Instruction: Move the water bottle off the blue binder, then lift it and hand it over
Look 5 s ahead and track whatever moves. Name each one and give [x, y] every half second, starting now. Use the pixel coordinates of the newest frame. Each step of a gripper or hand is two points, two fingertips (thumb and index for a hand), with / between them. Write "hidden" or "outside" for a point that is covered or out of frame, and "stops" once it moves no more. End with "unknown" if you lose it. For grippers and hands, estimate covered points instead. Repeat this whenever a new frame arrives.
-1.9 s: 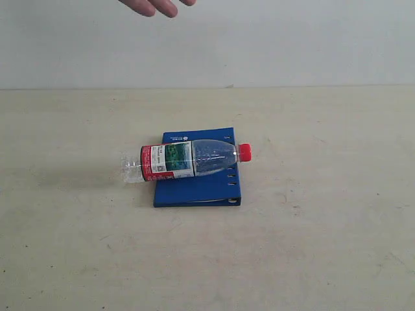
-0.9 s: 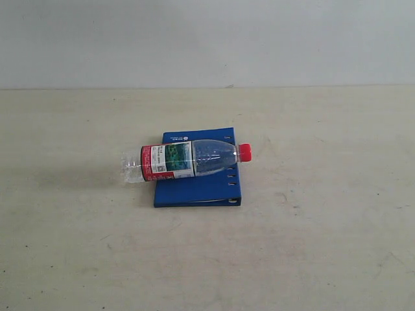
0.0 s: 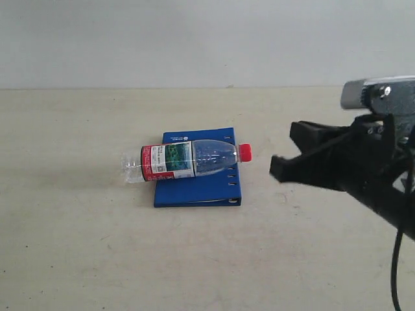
clear water bottle with red cap: [186, 161] [186, 161] [186, 161] [186, 161] [186, 161] [186, 161] [186, 160] [190, 148] [239, 107] [324, 96] [270, 117]
human hand: outside outside outside outside [152, 0]/[178, 1] [152, 0]/[178, 3] [149, 0]/[175, 3] [147, 0]/[173, 4] [145, 0]/[171, 4] [143, 0]/[169, 5] [140, 0]/[170, 16]
robot's right gripper: [292, 130]/[293, 130] [256, 117]/[286, 120] [278, 175]/[291, 155] [268, 171]/[266, 135] [251, 163]/[250, 128] [251, 174]/[250, 145] [249, 170]/[248, 147] [249, 166]/[249, 151] [293, 101]/[299, 85] [315, 57]/[315, 57] [309, 32]/[309, 32]

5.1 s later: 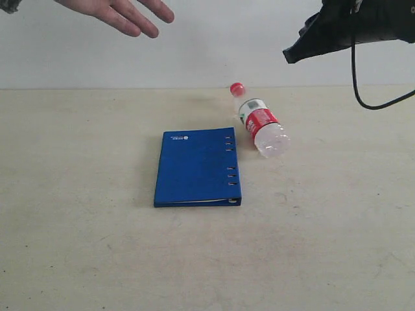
clear water bottle with red cap: [259, 121] [259, 122] [267, 121] [267, 115] [273, 98] [292, 90] [292, 68] [298, 67] [303, 68] [308, 66] [307, 66]
human hand: [139, 0]/[171, 18] [133, 0]/[162, 19] [138, 0]/[168, 9] [144, 0]/[176, 13] [136, 0]/[165, 7] [131, 0]/[158, 4] [129, 0]/[155, 6] [127, 0]/[155, 3] [121, 0]/[147, 7] [119, 0]/[142, 7] [119, 0]/[144, 3]
robot's right gripper: [304, 36]/[314, 30] [247, 72]/[272, 66] [239, 94]/[260, 88] [241, 92]/[258, 87] [247, 51]/[263, 45] [273, 46]/[288, 39] [281, 22]/[297, 14] [284, 36]/[304, 24] outside [255, 47]/[260, 46] [243, 156]/[259, 152]

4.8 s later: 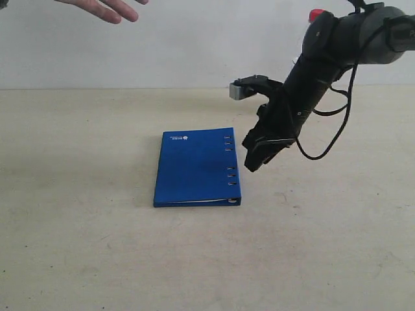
blue ring binder: [198, 168] [198, 168] [198, 168] [198, 168] [198, 168] [198, 168] [198, 168] [197, 168] [197, 168] [194, 168] [168, 173]
human hand: [120, 0]/[145, 2] [119, 0]/[143, 4] [119, 0]/[143, 6] [123, 0]/[145, 5] [145, 0]/[166, 3] outside outside outside outside [277, 0]/[296, 3] outside
robot's left gripper: outside outside outside outside outside [23, 123]/[26, 123] [143, 194]/[152, 197] [155, 180]/[176, 181] [145, 157]/[167, 162] [144, 166]/[166, 171] [137, 162]/[158, 168]
robot's right gripper: [248, 168]/[260, 161] [236, 170]/[264, 162] [233, 164]/[257, 156] [235, 165]/[248, 162] [234, 143]/[247, 140] [218, 149]/[230, 148] [215, 155]/[238, 150] [227, 156]/[255, 150] [208, 158]/[235, 158] [207, 159]/[234, 162] [196, 173]/[209, 174]

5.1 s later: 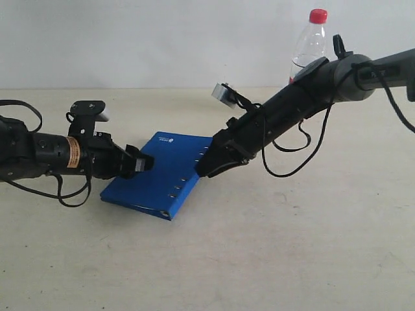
blue ring binder: [162, 174] [163, 178] [163, 178] [180, 184] [197, 190] [197, 190] [199, 190] [203, 190] [220, 191] [220, 193] [223, 195]
human hand: outside outside outside outside outside outside [136, 0]/[157, 5] [134, 0]/[155, 7] [139, 0]/[161, 5] [147, 0]/[171, 9] [153, 0]/[179, 7]
robot's left gripper: [134, 159]/[155, 164] [129, 157]/[150, 160] [129, 161]/[150, 163] [168, 159]/[180, 161] [147, 165]/[163, 167] [156, 173]/[174, 175] [163, 175]/[181, 177] [170, 173]/[186, 173] [186, 170]/[194, 169] [184, 168]/[197, 167] [190, 178]/[202, 171]
robot's right gripper: [196, 172]/[205, 173] [229, 191]/[238, 188] [283, 174]/[284, 174] [255, 180]/[255, 180] [253, 131]/[253, 131] [252, 144]/[253, 144] [252, 143]/[252, 143] stops

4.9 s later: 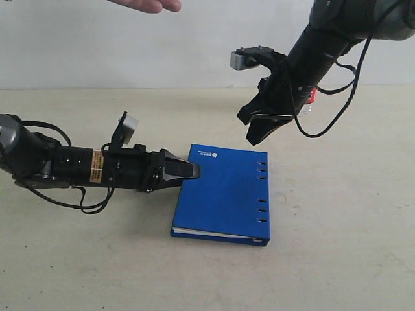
blue ring binder: [223, 195] [225, 193] [227, 191] [227, 184] [224, 180] [223, 178] [224, 173] [220, 182] [215, 190] [214, 190] [214, 182]
human hand: [152, 0]/[178, 7] [154, 0]/[180, 8] [157, 0]/[184, 11] [157, 0]/[186, 6] [152, 0]/[182, 3] [148, 0]/[180, 6] [146, 0]/[179, 9] [147, 0]/[182, 14] [145, 0]/[179, 17] [144, 0]/[178, 14] [173, 6]/[188, 20]
robot's left gripper: [189, 179]/[201, 172] [200, 167]/[202, 165] [199, 182]/[209, 178] [213, 172]/[214, 172] [207, 171]/[208, 172] [205, 173]/[206, 174] [204, 168]/[205, 169] [201, 175]/[202, 176] [198, 168]/[206, 177] [154, 140]/[155, 140] [113, 97]/[115, 98]
robot's right gripper: [251, 140]/[251, 140] [251, 140]/[251, 140] [251, 140]/[251, 140] [257, 141]/[257, 141] [267, 161]/[273, 155] [267, 159]/[287, 145] [257, 136]/[271, 132] [245, 162]/[255, 161] [240, 157]/[246, 156] [239, 159]/[245, 156] [246, 128]/[249, 123]

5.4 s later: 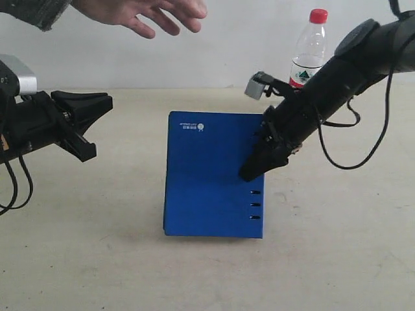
blue ring binder: [215, 175] [195, 182] [206, 147] [198, 105] [171, 100] [168, 58] [160, 48] [149, 40] [143, 45] [143, 70] [143, 87]
human hand: [203, 12]/[198, 28] [202, 9]/[196, 27] [191, 4]/[185, 18] [193, 3]/[173, 5] [179, 18]/[164, 6] [157, 38]/[167, 10] [151, 26]/[160, 4] outside outside outside [152, 27]/[139, 16]
robot's left gripper: [111, 99]/[113, 101] [110, 101]/[112, 103] [100, 99]/[102, 100] [88, 98]/[90, 99] [87, 97]/[89, 99] [83, 101]/[85, 102] [83, 101]/[85, 102] [63, 66]/[66, 68] outside outside outside
robot's right gripper: [241, 173]/[245, 162] [225, 188]/[226, 177] [235, 152]/[236, 142] [251, 135]/[252, 123] [202, 103]/[207, 88] [197, 63]/[204, 47] [196, 57]/[201, 47] [208, 22]/outside outside outside outside

